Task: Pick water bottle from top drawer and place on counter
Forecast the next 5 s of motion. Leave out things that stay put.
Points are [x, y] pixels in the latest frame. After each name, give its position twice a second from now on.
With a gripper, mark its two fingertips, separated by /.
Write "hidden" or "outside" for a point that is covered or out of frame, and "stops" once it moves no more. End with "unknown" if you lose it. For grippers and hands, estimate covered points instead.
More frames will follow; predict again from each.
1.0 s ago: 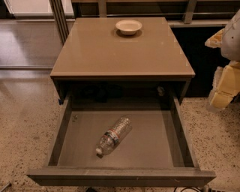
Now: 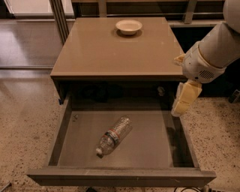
robot gripper with yellow fingers: [173, 61]/[175, 115] [168, 64]/[171, 117] [157, 73]/[165, 124] [149, 78]/[155, 127] [140, 83]/[145, 129] [128, 91]/[134, 135] [109, 107]/[120, 148] [109, 108]/[118, 149] [106, 112]/[114, 150] [106, 121]/[111, 146] [107, 126]/[111, 144]

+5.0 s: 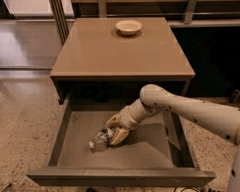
clear plastic water bottle: [110, 134] [110, 134] [107, 116] [103, 89] [101, 76] [101, 71] [106, 71] [109, 67] [108, 56] [108, 49] [108, 51]
robot gripper with yellow fingers: [107, 126]/[111, 144] [107, 125]/[111, 144] [103, 106]/[108, 127] [98, 78]/[105, 100] [96, 65]/[103, 88] [96, 60]/[103, 83] [101, 61]/[109, 81] [106, 58]/[113, 76] [105, 44]/[114, 64] [106, 38]/[114, 57] [106, 41]/[113, 59]

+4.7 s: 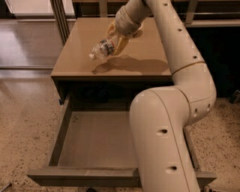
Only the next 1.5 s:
clear plastic water bottle: [108, 46] [108, 54] stops
robot gripper with yellow fingers: [106, 35]/[114, 55] [106, 44]/[113, 62] [106, 47]/[112, 64] [105, 46]/[112, 63]

